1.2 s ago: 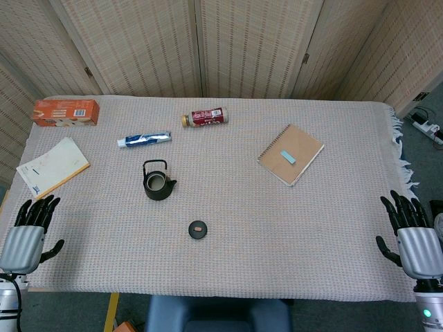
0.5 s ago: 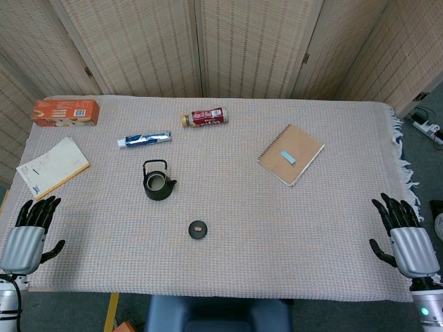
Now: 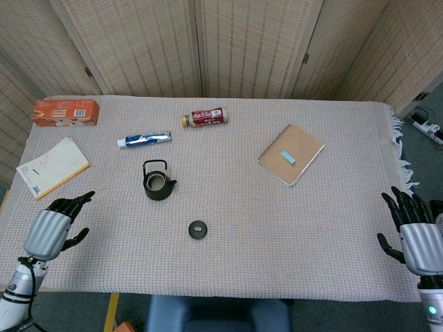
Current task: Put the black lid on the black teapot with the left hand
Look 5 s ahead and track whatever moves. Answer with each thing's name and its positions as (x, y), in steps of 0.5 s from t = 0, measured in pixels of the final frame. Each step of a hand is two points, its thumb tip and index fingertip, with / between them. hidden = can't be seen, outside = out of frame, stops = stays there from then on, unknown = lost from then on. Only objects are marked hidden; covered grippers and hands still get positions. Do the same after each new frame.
black round teapot lid: (198, 230) (198, 230) (198, 230) (198, 230) (198, 230) (197, 230) (194, 227) (177, 207) (156, 183) stops
left robot hand: (87, 229)/(94, 192) (141, 232)/(162, 209) (170, 236)/(194, 218) (181, 236)/(204, 219) (190, 234)/(208, 221) (193, 232)/(207, 222) (190, 228)/(202, 218) (173, 208)/(183, 198) (152, 185)/(160, 174) (150, 183)/(159, 172) (149, 187)/(163, 160)
right robot hand: (379, 234)/(383, 194) (381, 236)/(386, 195) (383, 237)/(388, 196) (385, 237)/(391, 197) (388, 237)/(396, 197) (390, 237)/(399, 197) (392, 238)/(402, 198) (390, 239)/(399, 198) (387, 239)/(395, 199) (388, 240)/(397, 200) (390, 240)/(399, 200)

